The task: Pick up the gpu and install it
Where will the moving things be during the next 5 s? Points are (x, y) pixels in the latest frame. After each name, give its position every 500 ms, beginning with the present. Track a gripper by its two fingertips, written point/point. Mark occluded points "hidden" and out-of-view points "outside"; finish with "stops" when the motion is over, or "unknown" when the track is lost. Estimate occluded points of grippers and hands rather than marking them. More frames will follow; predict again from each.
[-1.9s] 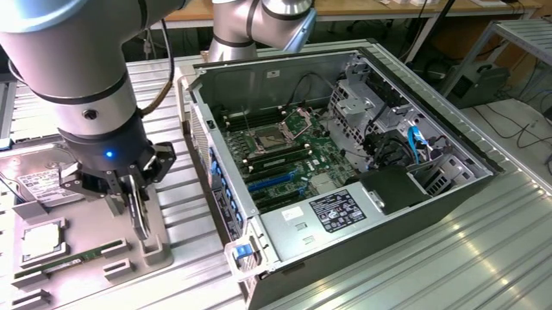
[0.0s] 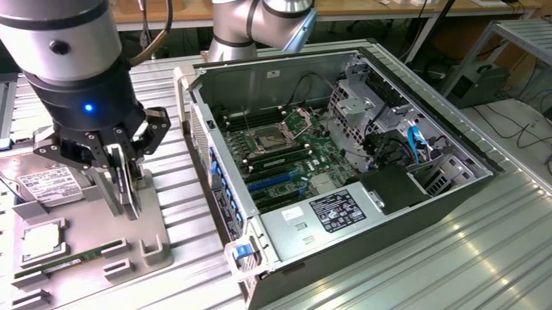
graphics card: (126, 183) (123, 174) (120, 166) (116, 157) (112, 147) (108, 136) (104, 126) (101, 118) (103, 117) (109, 116) (117, 114)
gripper: (135, 173)/(120, 177) (133, 166)/(117, 170) (130, 159)/(114, 163) (127, 150)/(110, 154) (123, 140)/(105, 144) (120, 132)/(101, 136) (117, 124)/(98, 127) (113, 114)/(93, 118) (112, 113)/(93, 116) (118, 112)/(98, 115) (126, 110)/(107, 114)

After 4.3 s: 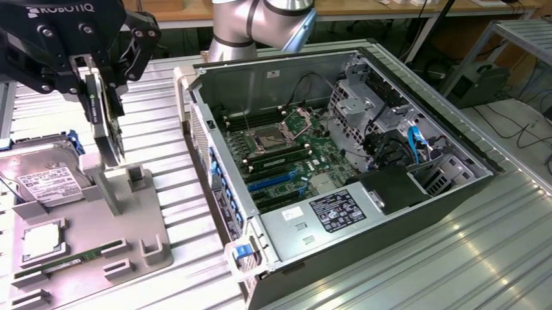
graphics card: (105, 117) (114, 115) (122, 113) (128, 112) (135, 110) (141, 109) (157, 107) (188, 102) (210, 98) (230, 95) (249, 92)
gripper: (114, 112)/(95, 116) (123, 111)/(104, 114) (130, 110)/(111, 113) (137, 109)/(118, 112) (143, 108)/(125, 111) (149, 106)/(131, 110) (161, 105)/(143, 108) (193, 99)/(177, 102) (205, 97)/(189, 100) (243, 91)/(229, 94) (259, 89)/(246, 91)

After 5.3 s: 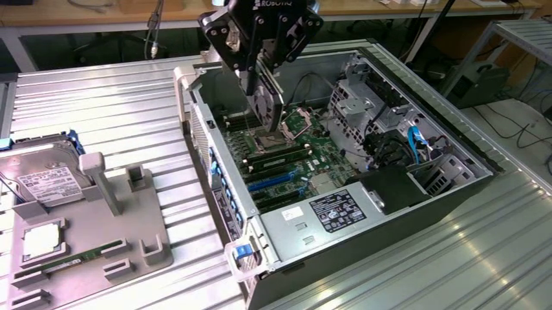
graphics card: (261, 90) (268, 89) (275, 88) (281, 87) (289, 86) (297, 85) (304, 83) (310, 82) (314, 82) (320, 80) (326, 80)
gripper: (262, 88)/(249, 91) (268, 88)/(254, 90) (274, 86)/(261, 89) (280, 85)/(267, 88) (286, 84)/(274, 87) (294, 83)/(281, 86) (300, 82)/(288, 85) (305, 82)/(294, 84) (311, 81)/(300, 83) (317, 80)/(306, 82) (323, 79)/(312, 81)

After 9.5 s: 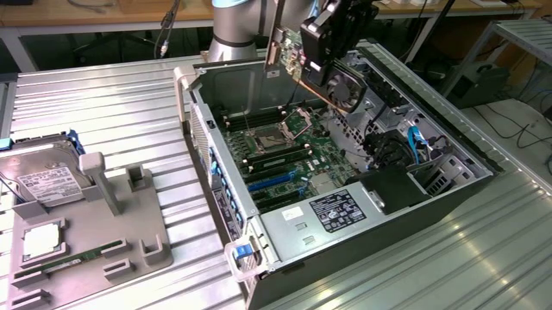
graphics card: (323, 76) (322, 75) (320, 75) (318, 74) (316, 73) (314, 72) (313, 72) (311, 72) stops

